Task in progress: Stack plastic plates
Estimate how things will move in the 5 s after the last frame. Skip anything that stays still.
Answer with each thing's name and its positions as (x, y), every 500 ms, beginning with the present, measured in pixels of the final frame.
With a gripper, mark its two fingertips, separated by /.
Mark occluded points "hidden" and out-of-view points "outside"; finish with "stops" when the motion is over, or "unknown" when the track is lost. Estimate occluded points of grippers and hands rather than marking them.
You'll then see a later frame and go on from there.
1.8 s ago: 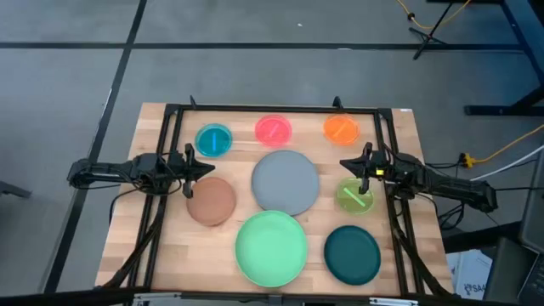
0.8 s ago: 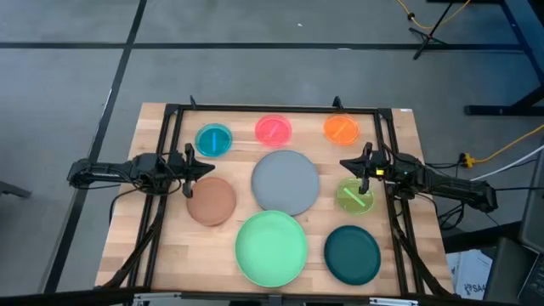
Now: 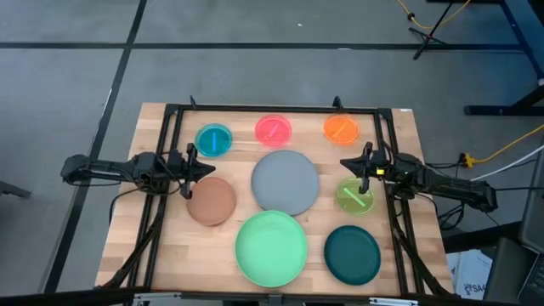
large mint green plate: (271, 248) (271, 248) (271, 248) (271, 248) (271, 248) (271, 248) (270, 248) (266, 249) (263, 252) (270, 234) (279, 210)
robot's left gripper: (216, 169)/(216, 169) (232, 175)/(232, 175) (246, 179)/(246, 179) (255, 177)/(255, 182) (266, 194)/(266, 207) (253, 211)/(255, 220) (251, 212)/(254, 221) (253, 213)/(254, 216) (254, 217)/(254, 217) (272, 208)/(272, 209) (282, 181)/(282, 182)
robot's right gripper: (341, 161)/(341, 161) (343, 159)/(343, 159) (354, 154)/(354, 154) (357, 154)/(357, 154) (354, 153)/(354, 152) stops

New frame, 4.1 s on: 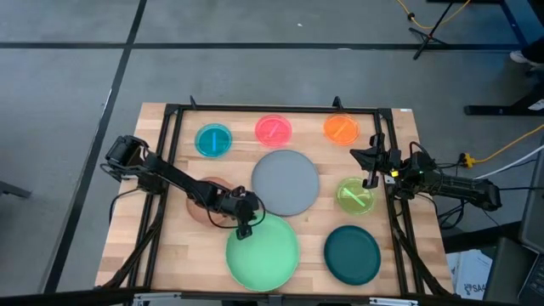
large mint green plate: (262, 252) (271, 229) (281, 205) (291, 182) (288, 177) stops
robot's left gripper: (256, 217)/(257, 218) (275, 203)/(275, 204) (282, 176)/(283, 177) (279, 150)/(279, 151) (273, 148)/(273, 149) (273, 148)/(274, 149) (273, 148)/(275, 152) (284, 159)/(285, 164) (284, 176)/(284, 181) (268, 156)/(268, 161) (268, 160)/(269, 165)
robot's right gripper: (351, 151)/(351, 150) (351, 150)/(351, 150) (351, 150)/(351, 150) (353, 146)/(353, 146) (353, 145)/(353, 144) (353, 145)/(353, 144) (353, 145)/(353, 145) (344, 150)/(344, 149) (327, 158)/(327, 158) (316, 175)/(316, 175) (320, 207)/(320, 207)

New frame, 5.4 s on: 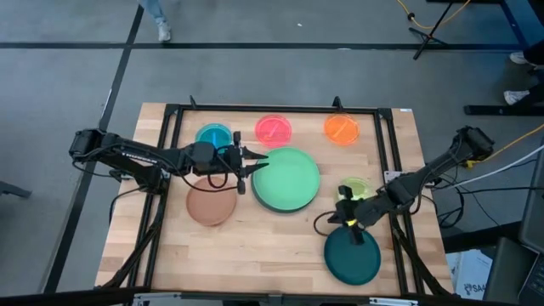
dark teal plate: (352, 255) (352, 253) (351, 252) (349, 251) (347, 253) (347, 261) (346, 260) (339, 256) (321, 242) (309, 213) (297, 183)
robot's right gripper: (329, 222)/(328, 221) (339, 230)/(338, 220) (339, 229)/(338, 221) (339, 228)/(339, 226) (340, 230)/(339, 225) (340, 236)/(339, 228) (339, 233)/(339, 231) (332, 229)/(332, 229) (317, 214)/(317, 214) (308, 185)/(308, 185) (299, 155)/(299, 155)

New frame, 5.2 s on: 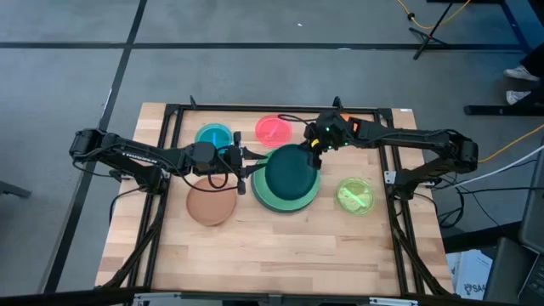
tan brown plate: (211, 201) (211, 201) (211, 201) (211, 201) (211, 201) (211, 201) (211, 201) (211, 201) (211, 200) (216, 197) (224, 191)
robot's left gripper: (268, 158)/(269, 163) (268, 158)/(269, 163) (268, 158)/(269, 163) (269, 161)/(269, 167) (265, 152)/(267, 157) (249, 182)/(251, 190) (239, 207)/(241, 213) (231, 211)/(232, 215) stops
robot's right gripper: (299, 148)/(299, 148) (295, 152)/(296, 152) (294, 153)/(294, 152) (294, 153)/(294, 153) (296, 158)/(297, 151) (310, 193)/(309, 184) (315, 217)/(315, 207) stops

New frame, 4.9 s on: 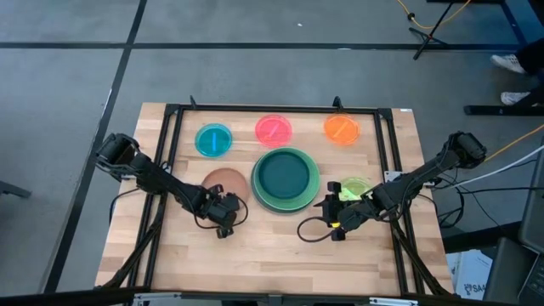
tan brown plate: (224, 191) (220, 188) (241, 176) (275, 167) (282, 167) (283, 170) stops
robot's left gripper: (231, 214)/(231, 214) (228, 208)/(228, 208) (245, 199)/(245, 199) (274, 192)/(274, 193) (282, 190)/(282, 191) (284, 197)/(284, 197) (283, 192)/(283, 198) (282, 194)/(282, 202) stops
robot's right gripper: (315, 216)/(314, 207) (315, 216)/(315, 206) (316, 216)/(316, 206) (317, 212)/(317, 202) (326, 206)/(326, 196) (330, 204)/(330, 194) (331, 205)/(332, 195) (333, 208)/(334, 199) (338, 212)/(340, 204) (336, 206)/(340, 199) (337, 204)/(339, 199)

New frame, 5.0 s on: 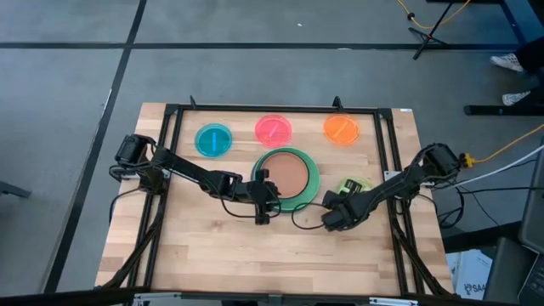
small translucent lime plate: (356, 194) (345, 182) (347, 178) (343, 171) (331, 170) (308, 177) (294, 176) (285, 174) stops
robot's left gripper: (281, 195)/(281, 203) (281, 196)/(281, 204) (281, 196)/(281, 204) (280, 196)/(279, 205) (278, 196)/(277, 205) (277, 197)/(276, 206) (273, 196)/(272, 206) stops
robot's right gripper: (337, 204)/(339, 199) (341, 200)/(341, 200) (346, 193)/(346, 193) (344, 189)/(344, 189) (335, 186)/(335, 186) (318, 193)/(318, 193) (303, 192)/(303, 192) (293, 189)/(293, 189) (294, 189)/(294, 189) (294, 190)/(294, 189) (300, 190)/(299, 180)

